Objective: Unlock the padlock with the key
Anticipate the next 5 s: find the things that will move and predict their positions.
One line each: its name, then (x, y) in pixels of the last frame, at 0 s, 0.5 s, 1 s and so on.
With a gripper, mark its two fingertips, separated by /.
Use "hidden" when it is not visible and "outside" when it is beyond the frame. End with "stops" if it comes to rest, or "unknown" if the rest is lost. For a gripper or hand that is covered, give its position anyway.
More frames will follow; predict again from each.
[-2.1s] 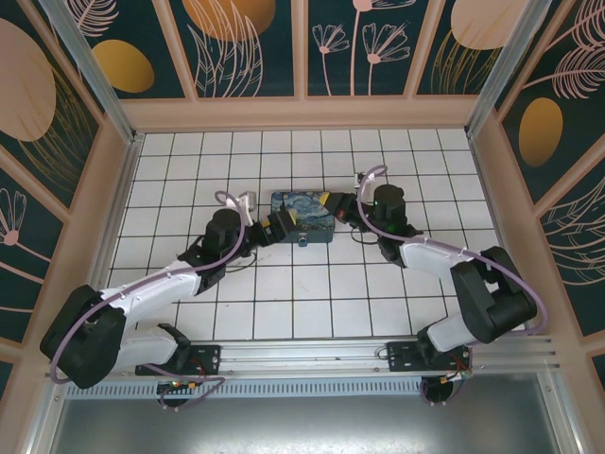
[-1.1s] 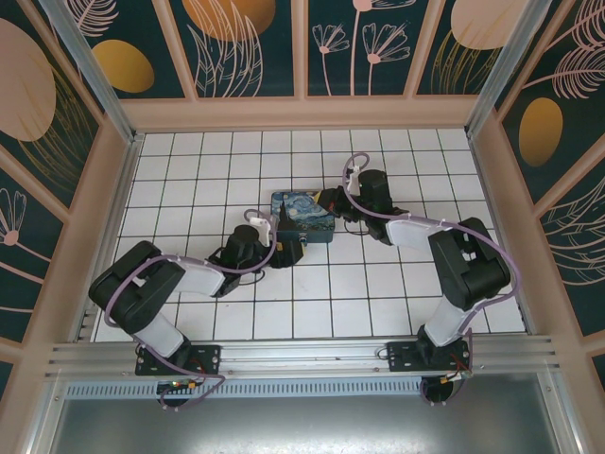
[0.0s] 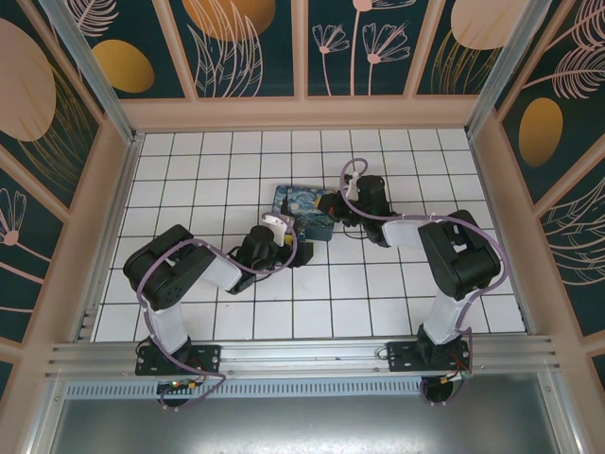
robot's left gripper: (292, 238)/(312, 244) (299, 234)/(318, 242) (305, 235)/(323, 242) (305, 233)/(323, 237) (304, 234)/(320, 237) (306, 235)/(320, 236) (304, 235)/(317, 235) (304, 231)/(315, 228) (304, 232)/(310, 230) stops

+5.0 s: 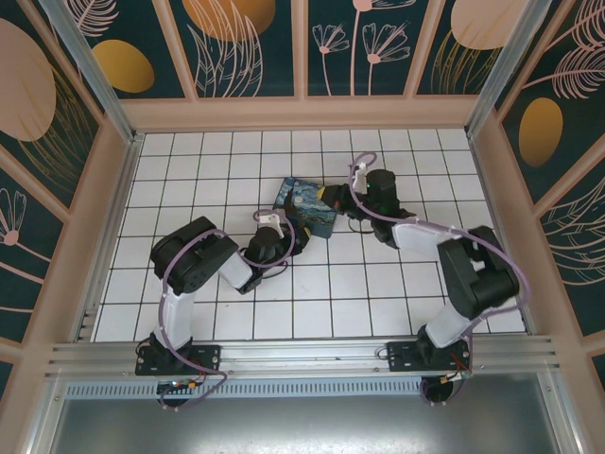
Starry Night tin box: (304, 208) (306, 214) (311, 220) stops
robot's left gripper: (306, 232)/(308, 231) (307, 240)/(309, 239) (310, 246)/(311, 245) stops
robot's right gripper: (319, 194)/(319, 194) (334, 235)/(334, 236) (327, 261)/(327, 261) (329, 258)/(329, 258) (328, 256)/(328, 256) (324, 252)/(324, 252) stops

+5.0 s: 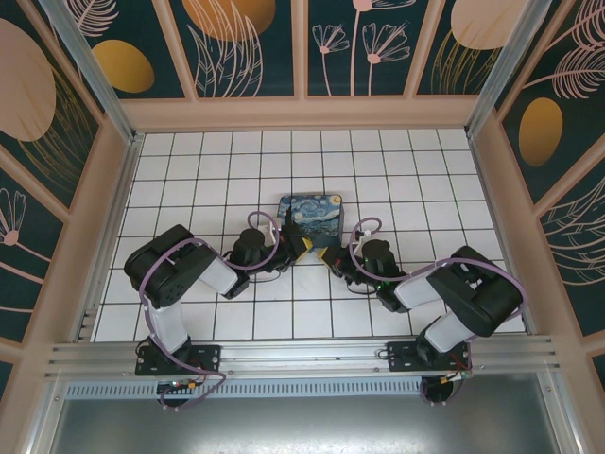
Starry Night tin box: (310, 221) (309, 220) (308, 217) (306, 214) (305, 211) (304, 210) (304, 209) (304, 208) stops
small blue padlock with key: (309, 248) (308, 247) (306, 243) (305, 239) (303, 236) (302, 236) (303, 235) (303, 234) (303, 234) (302, 230) (302, 229)
robot's left gripper: (310, 247)/(311, 245) (309, 246)/(310, 244) (309, 242)/(310, 240) (306, 235)/(306, 234) (303, 232)/(303, 231) (301, 234)/(301, 232) (303, 232)/(303, 231) (302, 233)/(302, 232) (302, 233)/(303, 232) (300, 227)/(301, 226) (301, 226)/(301, 224)
robot's right gripper: (320, 253)/(320, 253) (319, 252)/(320, 252) (319, 247)/(319, 247) (314, 240)/(315, 241) (311, 237)/(311, 237) (309, 237)/(309, 237) (311, 235)/(311, 235) (310, 236)/(310, 237) (310, 236)/(310, 236) (309, 229)/(309, 229) (310, 226)/(311, 226)

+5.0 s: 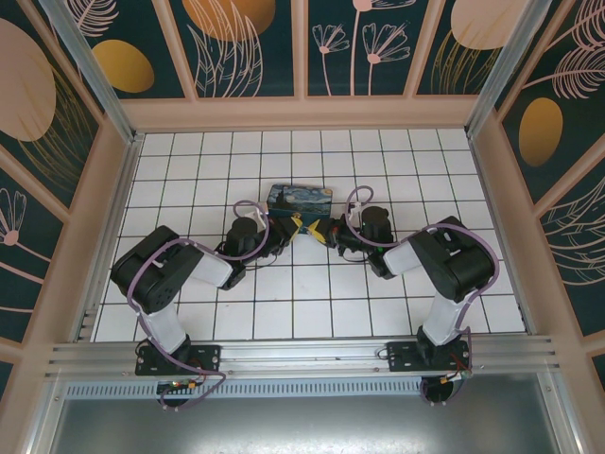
Starry Night tin box: (300, 207) (297, 208) (293, 209) (291, 208) (290, 207) (299, 210) (309, 215) (312, 217) (311, 214) stops
small blue padlock with key: (302, 229) (300, 229) (298, 228) (296, 226) (295, 227) (302, 234) (308, 242) hidden hidden hidden hidden
robot's left gripper: (301, 226)/(301, 224) (300, 228)/(300, 226) (297, 225)/(297, 224) (294, 223)/(294, 221) (292, 224)/(292, 222) (303, 236)/(304, 235) (306, 241)/(307, 239) (307, 241)/(308, 240) (307, 239)/(308, 238) stops
robot's right gripper: (310, 226)/(311, 226) (309, 227)/(309, 227) (306, 223)/(306, 223) (300, 221)/(300, 221) (298, 222)/(298, 222) (302, 221)/(312, 232) (312, 239)/(326, 241) (313, 251)/(326, 247) (315, 248)/(326, 244) (314, 245)/(318, 243) (314, 243)/(314, 243)

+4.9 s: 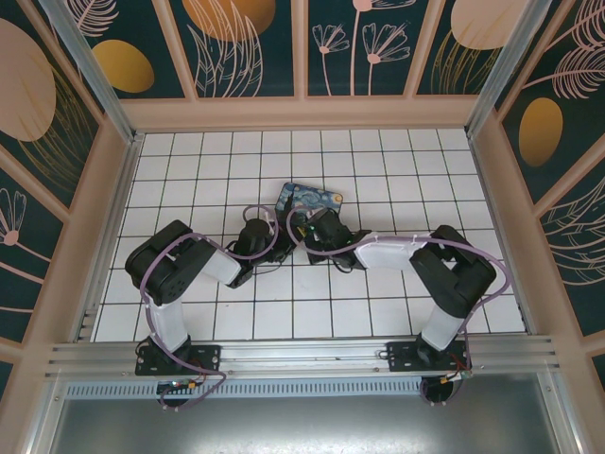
robot's left gripper: (304, 237)/(305, 235) (307, 239)/(308, 237) (309, 243)/(310, 241) (309, 243)/(310, 241) (309, 242)/(310, 241) (308, 241)/(309, 240) (309, 240)/(310, 238) (305, 250)/(310, 244) (298, 249)/(310, 238) (281, 215)/(305, 204) (259, 199)/(288, 189)
robot's right gripper: (314, 243)/(314, 243) (311, 240)/(321, 237) (312, 243)/(321, 238) (315, 252)/(322, 248) (313, 249)/(319, 245) (314, 246)/(315, 246) (308, 245)/(321, 241) (319, 225)/(331, 226) (319, 211)/(328, 214) (330, 221)/(338, 222) (328, 228)/(336, 228)

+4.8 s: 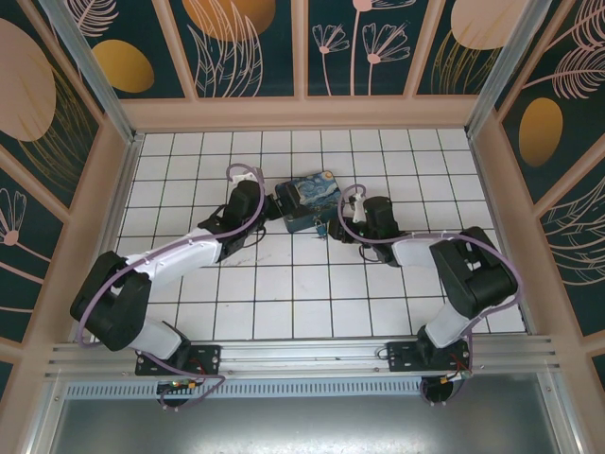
small blue padlock with key: (321, 230) (320, 230) (322, 229) (323, 229) (325, 228) (326, 227) (327, 227) (329, 225) (331, 224) stops
robot's left gripper: (266, 202)/(293, 191) (259, 194)/(287, 184) (263, 197)/(291, 188) (263, 199)/(292, 190) (264, 199)/(294, 192) (265, 202)/(294, 195) (266, 202)/(295, 196) (266, 203)/(296, 198) (268, 204)/(299, 202) (271, 205)/(302, 206) (271, 204)/(303, 205)
robot's right gripper: (330, 225)/(338, 225) (325, 228)/(333, 229) (320, 229)/(327, 229) (322, 228)/(323, 228) (324, 227)/(326, 227) (324, 228)/(329, 228) (326, 230)/(330, 230) (329, 230)/(330, 230) (330, 231)/(330, 231) (332, 230)/(332, 230) (333, 227)/(333, 227)

